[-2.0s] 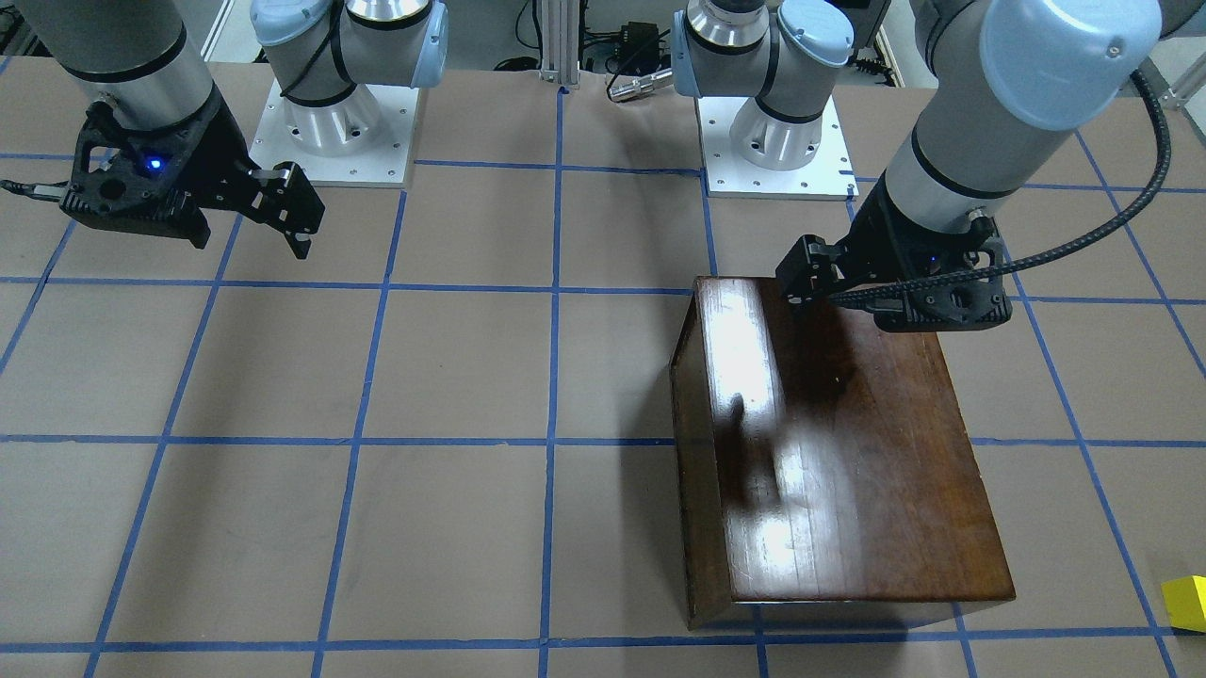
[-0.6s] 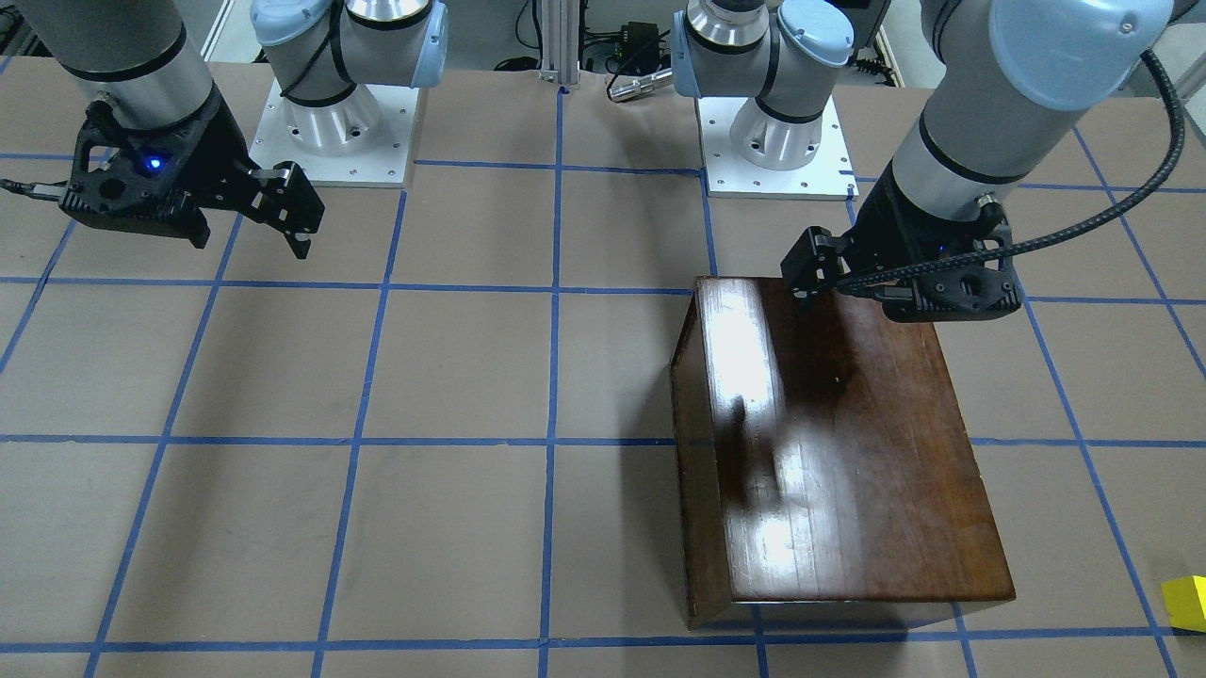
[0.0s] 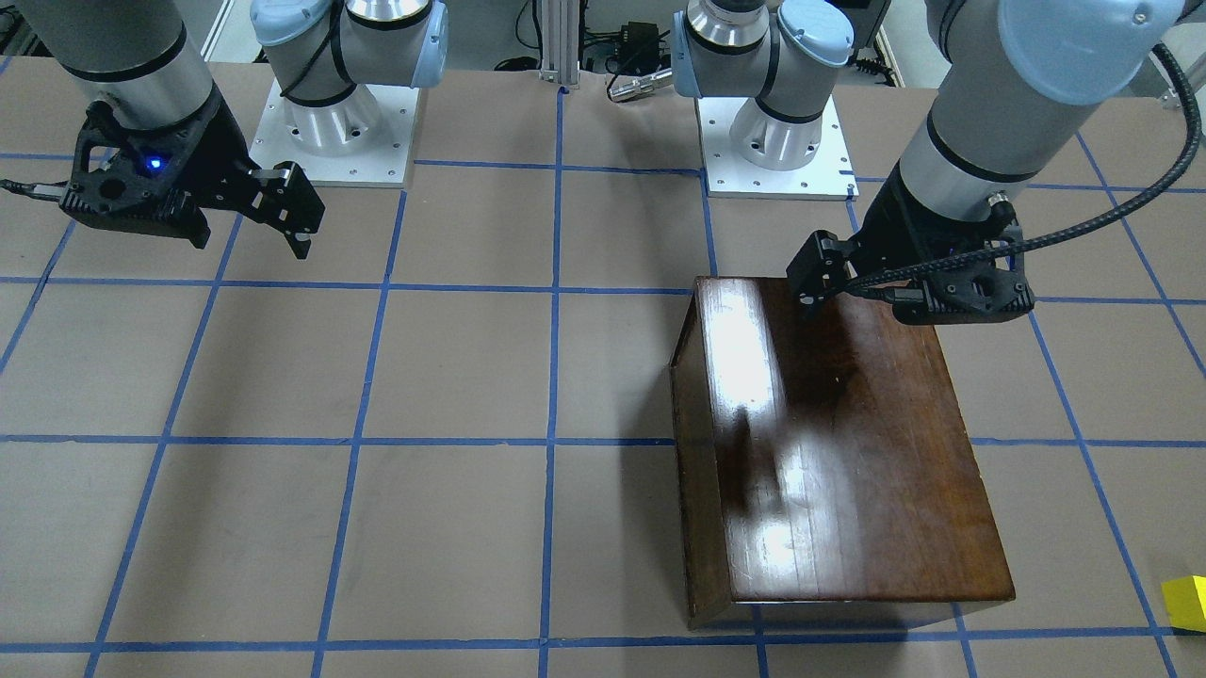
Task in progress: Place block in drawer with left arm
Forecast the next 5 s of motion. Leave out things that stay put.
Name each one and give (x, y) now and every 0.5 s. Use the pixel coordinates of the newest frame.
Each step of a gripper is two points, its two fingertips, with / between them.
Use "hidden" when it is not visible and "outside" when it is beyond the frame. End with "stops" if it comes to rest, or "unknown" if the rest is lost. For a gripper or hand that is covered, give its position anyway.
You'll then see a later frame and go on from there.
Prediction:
robot's left gripper: (898, 309)/(809, 312) (997, 325)/(911, 330) (1116, 350)/(1037, 346) (1108, 415)/(1037, 403) (1053, 446)/(993, 432) (1020, 456)/(965, 441) (1009, 460)/(956, 445) (1003, 460)/(951, 446) (1010, 466)/(956, 451) (1030, 475)/(972, 456) (1053, 479)/(991, 460)

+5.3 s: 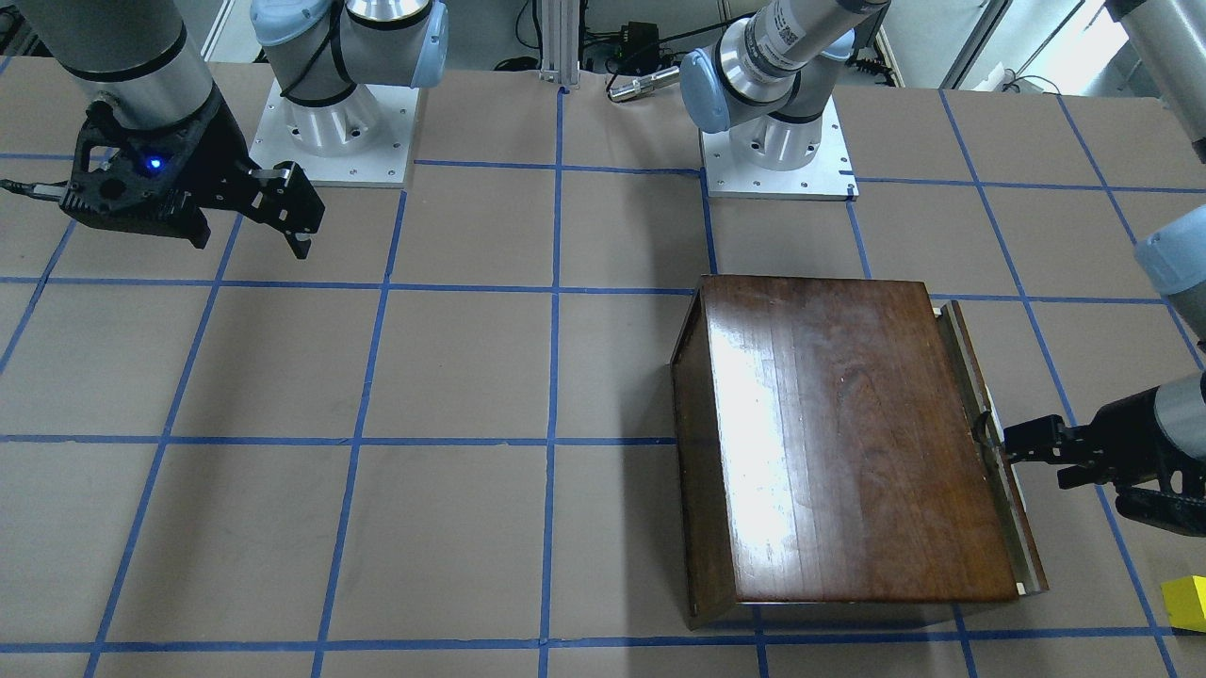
wooden drawer with metal handle: (886, 450) (906, 450) (922, 450) (934, 450) (945, 451) (955, 452) stops
robot's left gripper: (1059, 480)/(996, 461) (1076, 479)/(1014, 457) (1090, 477)/(1028, 454) (1109, 488)/(1046, 462) (1123, 493)/(1060, 467) (1139, 499)/(1074, 471) (1152, 495)/(1087, 468) outside/(1150, 475) outside outside outside/(1196, 579)

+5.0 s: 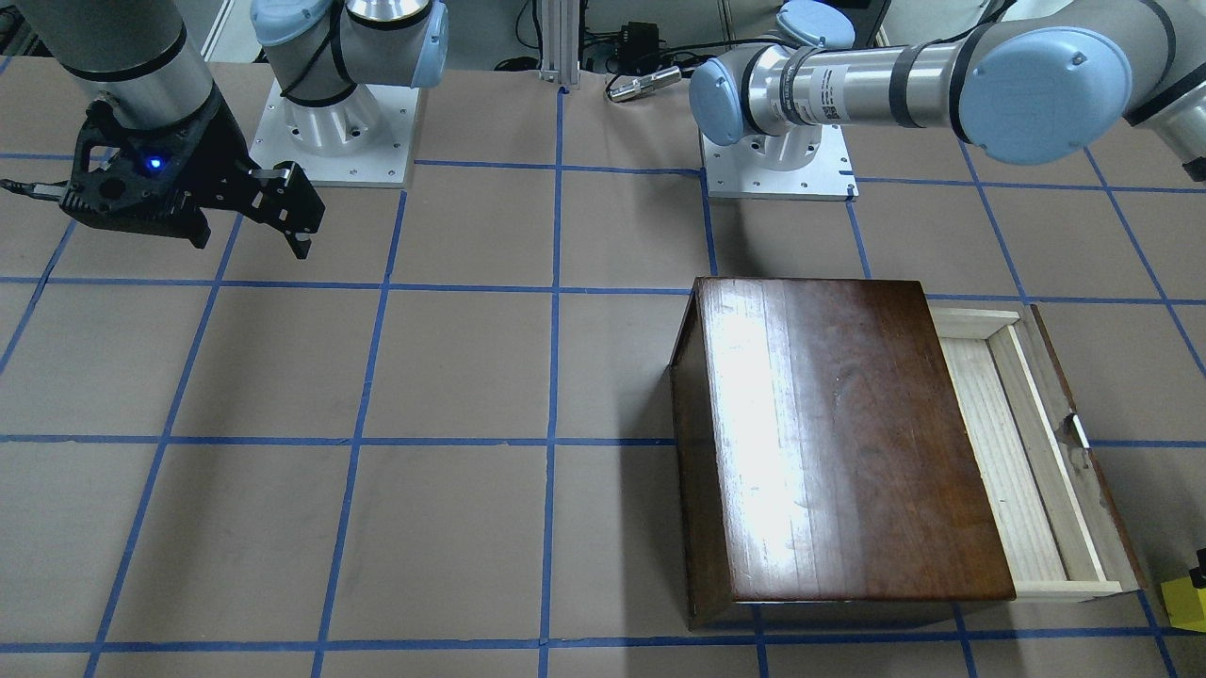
yellow block: (1189, 603) (1194, 603) (1197, 603) hidden hidden (1087, 471) (1050, 474) (1013, 476) stops
robot's left gripper: outside/(1196, 580) outside/(1180, 597) outside/(1191, 604) outside outside (1145, 478)/(1098, 478) (1065, 472)/(1023, 471) (1036, 476)/(990, 476) (1083, 449)/(1011, 449) (1088, 378)/(1000, 375) (963, 329)/(870, 325)

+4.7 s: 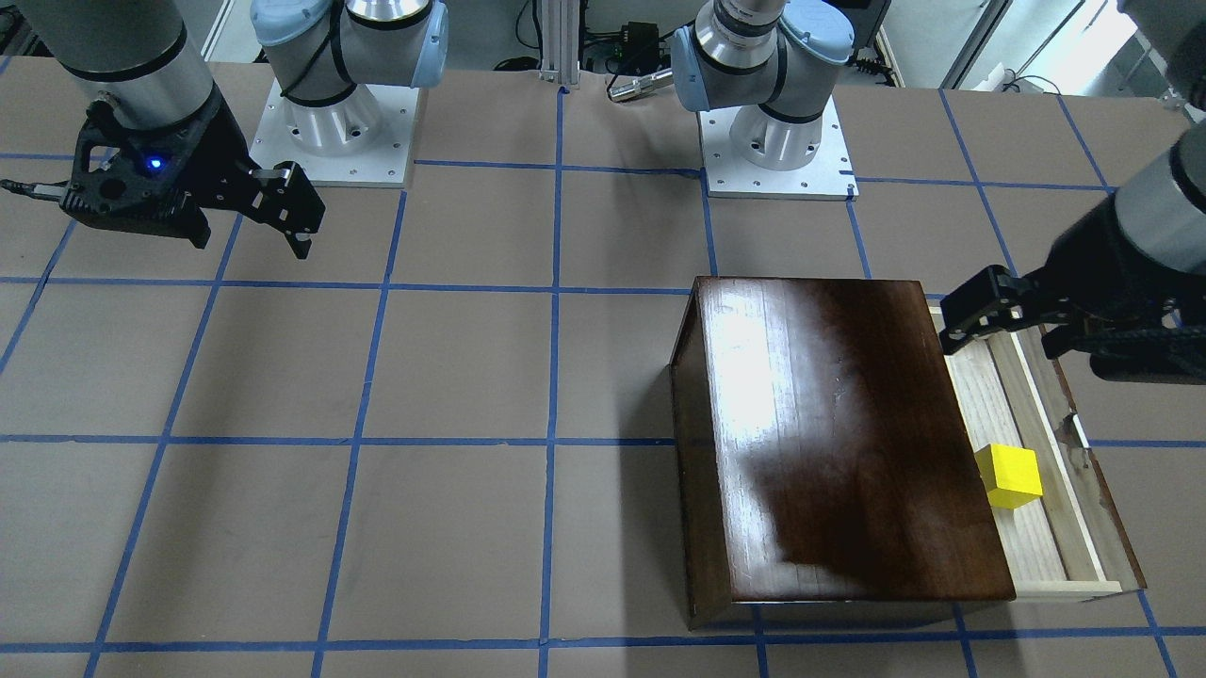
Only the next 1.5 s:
robot's left gripper: (1039, 350)/(946, 347) (911, 314)/(820, 310) (879, 293)/(792, 288) (875, 294)/(789, 289)

